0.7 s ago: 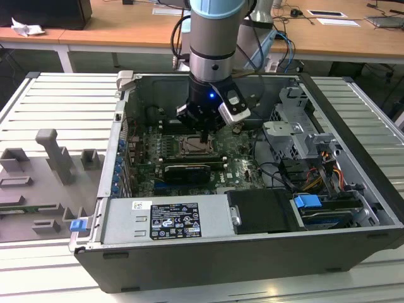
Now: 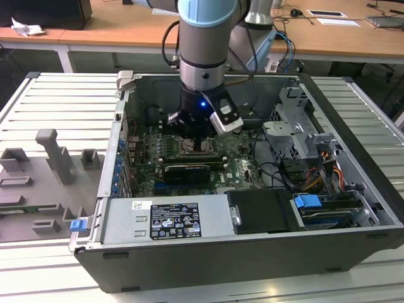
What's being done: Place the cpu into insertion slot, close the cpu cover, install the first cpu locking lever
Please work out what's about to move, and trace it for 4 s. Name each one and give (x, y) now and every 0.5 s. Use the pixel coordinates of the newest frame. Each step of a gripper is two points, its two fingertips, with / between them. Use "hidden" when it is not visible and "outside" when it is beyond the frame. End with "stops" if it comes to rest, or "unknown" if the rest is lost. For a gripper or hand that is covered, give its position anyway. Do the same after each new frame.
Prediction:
gripper: (197, 151)/(196, 151) (192, 154)/(192, 154) (190, 154)/(190, 154) (188, 155)/(187, 155) (185, 156)/(185, 156) (183, 156)/(183, 156) stops

